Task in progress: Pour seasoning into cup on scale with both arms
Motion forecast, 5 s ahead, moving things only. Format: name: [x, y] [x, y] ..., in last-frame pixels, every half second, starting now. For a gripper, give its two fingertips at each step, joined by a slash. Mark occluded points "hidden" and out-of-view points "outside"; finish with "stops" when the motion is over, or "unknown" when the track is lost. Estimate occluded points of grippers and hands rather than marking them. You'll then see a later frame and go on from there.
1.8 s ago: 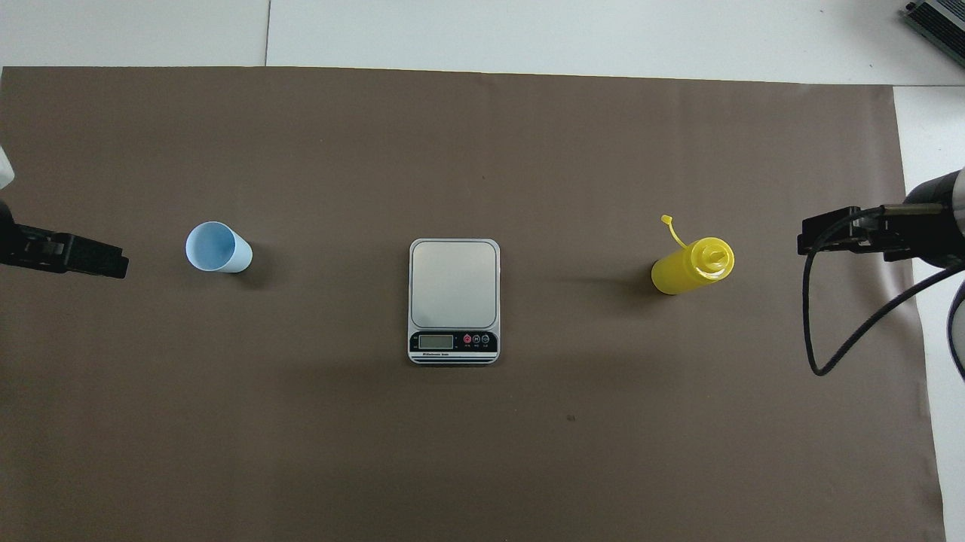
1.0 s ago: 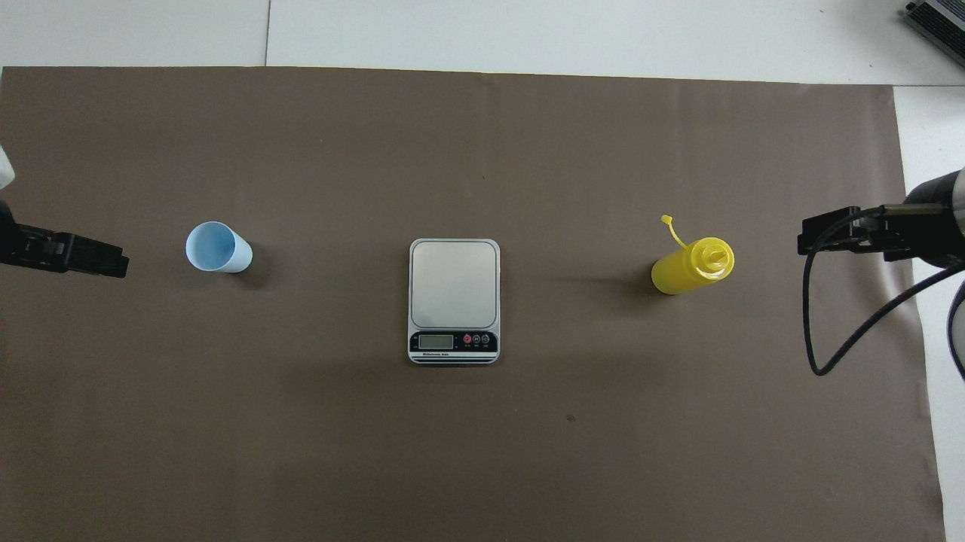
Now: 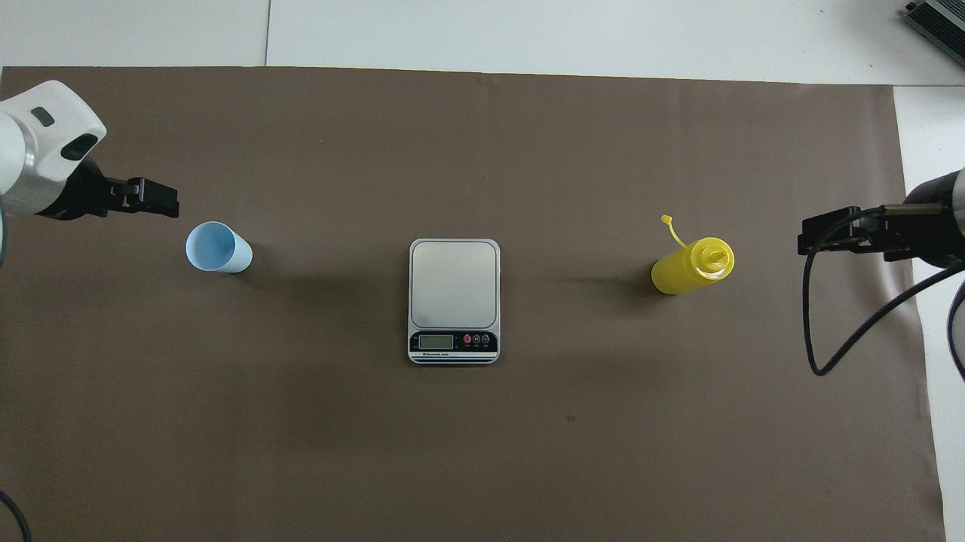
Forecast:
light blue cup: [219, 248] [219, 248] [219, 248] [217, 249] [209, 227] [268, 210] [364, 219] [430, 238] [447, 259] stops
robot's left gripper: [165, 208]/[96, 207] [192, 227]/[132, 232] [212, 242]/[156, 250] [201, 252]/[187, 253] [180, 231]/[177, 231] [249, 214]/[246, 215] [355, 220]/[353, 220] [421, 252]/[418, 253] [431, 274]/[429, 275] [429, 271]/[427, 272] [440, 263]/[411, 274]

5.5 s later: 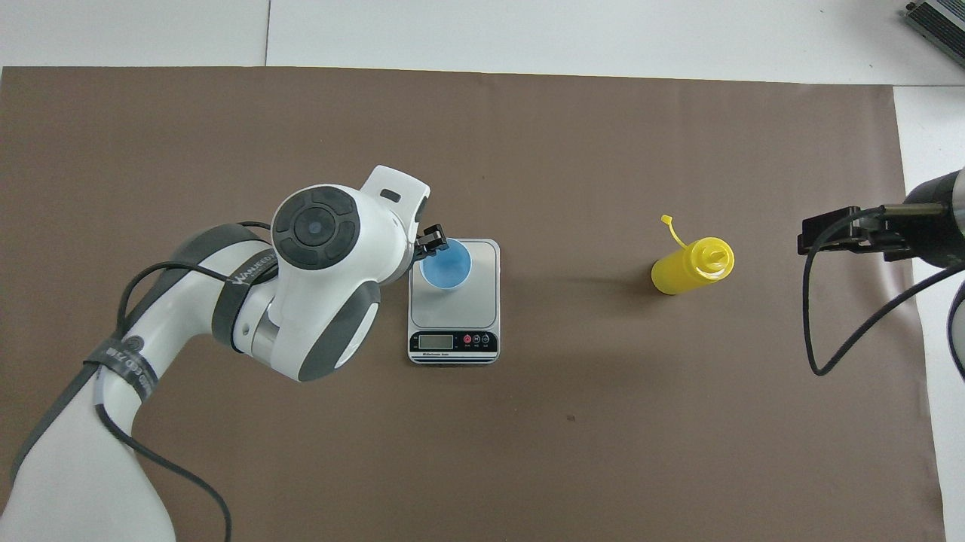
yellow squeeze bottle: [692, 265] [692, 265] [692, 265] [692, 265] [692, 265] [692, 265] [692, 265] [687, 263] [684, 256] [679, 238] [656, 219]
robot's left gripper: [365, 219]/[305, 241] [259, 228]/[188, 237] [203, 244]/[130, 240] [154, 238]/[73, 230] [134, 235]/[53, 230] [118, 233]/[33, 228] [121, 236]/[37, 231] [122, 237]/[38, 233] [114, 242]/[31, 240] [124, 241]/[40, 242] [126, 243]/[42, 244]
robot's right gripper: [889, 249]/[808, 243] [894, 249]/[813, 243] [920, 257]/[839, 246] [837, 257]/[776, 274] [814, 264]/[778, 303] [765, 256]/[744, 299] [733, 261]/[717, 306] [693, 256]/[679, 300] [683, 235]/[670, 276] [681, 219]/[672, 248] [652, 206]/[641, 236]

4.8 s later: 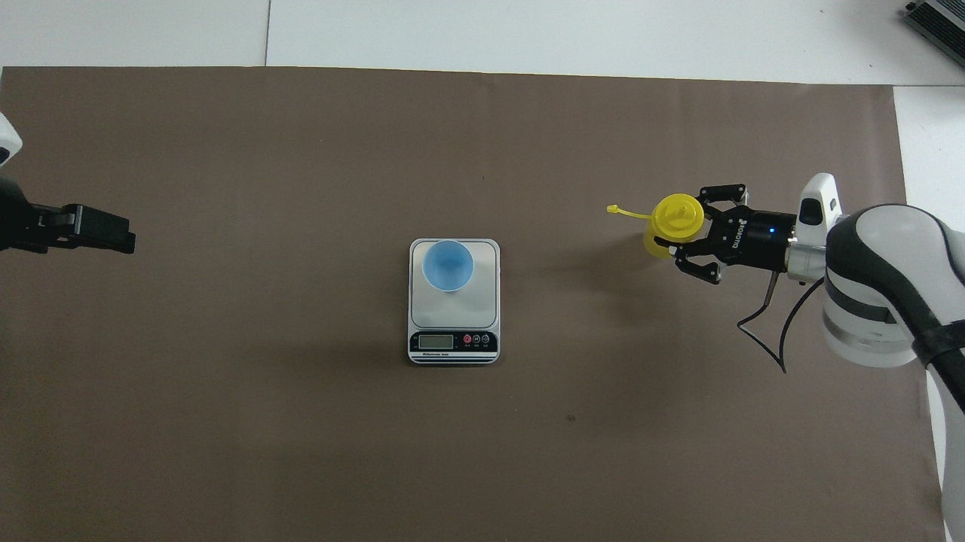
yellow squeeze bottle: [674, 224] [638, 214] [620, 213] [592, 213] [564, 206] [544, 204] [542, 209] [534, 211] [532, 212] [554, 204] [573, 201]
robot's right gripper: [668, 207]/[657, 238] [635, 199]/[623, 230] [607, 199]/[593, 232] [572, 196]/[560, 229] [546, 187]/[542, 221] [527, 190]/[534, 222] [527, 192]/[538, 223] [518, 198]/[531, 228] [518, 197]/[532, 227] [535, 184]/[543, 218] [582, 177]/[577, 216]

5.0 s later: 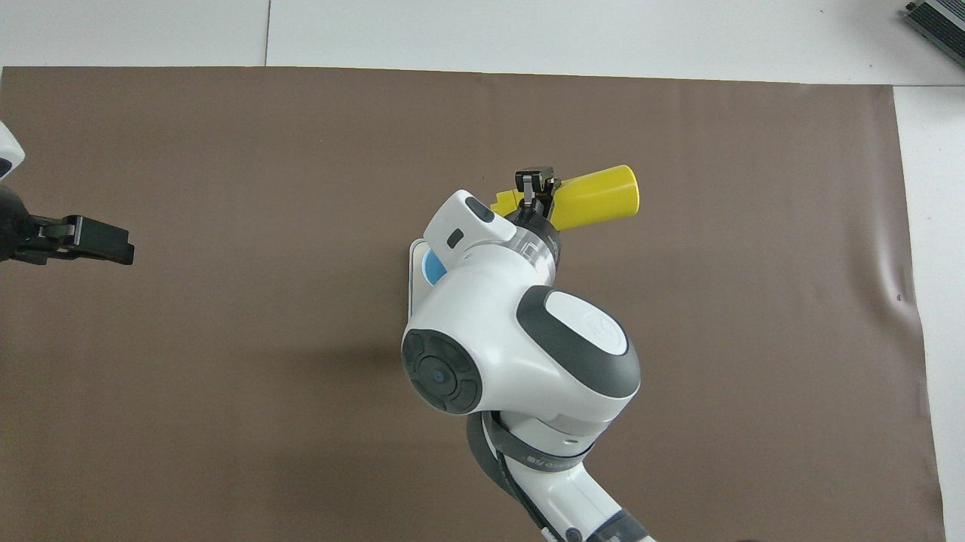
yellow squeeze bottle: [571, 200] [603, 206] [663, 187] [701, 189] [744, 236] [719, 253] [711, 254] stops
robot's right gripper: [581, 176]/[576, 215] [627, 181]/[611, 220] [677, 168]/[659, 204] [722, 190]/[707, 222] [747, 221]/[735, 252] [715, 232]/[703, 261] [716, 222]/[697, 266] [738, 228]/[719, 280] [786, 259]/[774, 314] [817, 255]/[791, 306] [829, 246]/[776, 280]

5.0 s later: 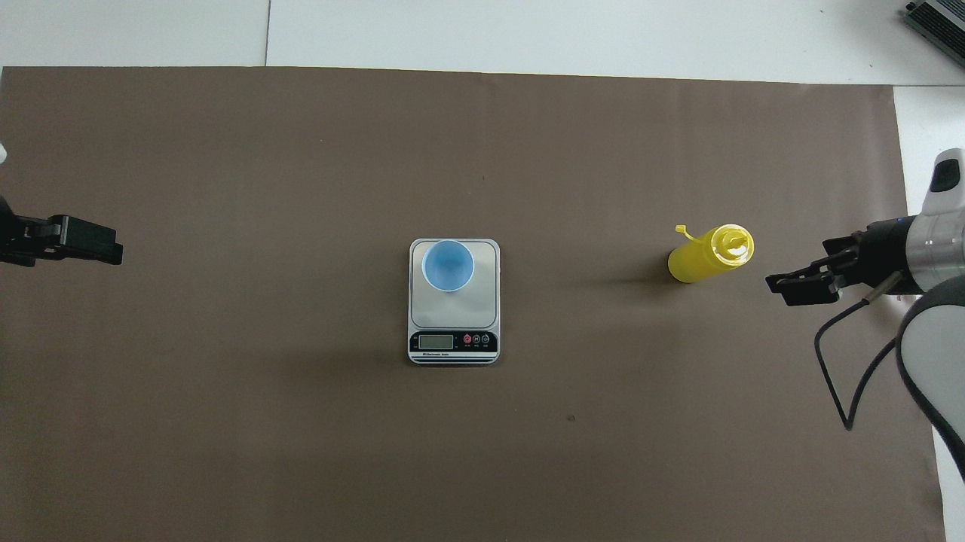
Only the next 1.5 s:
robot's right gripper: [831, 246]/[776, 278] [862, 232]/[788, 250] [881, 244]/[800, 246] [873, 268]/[791, 266]

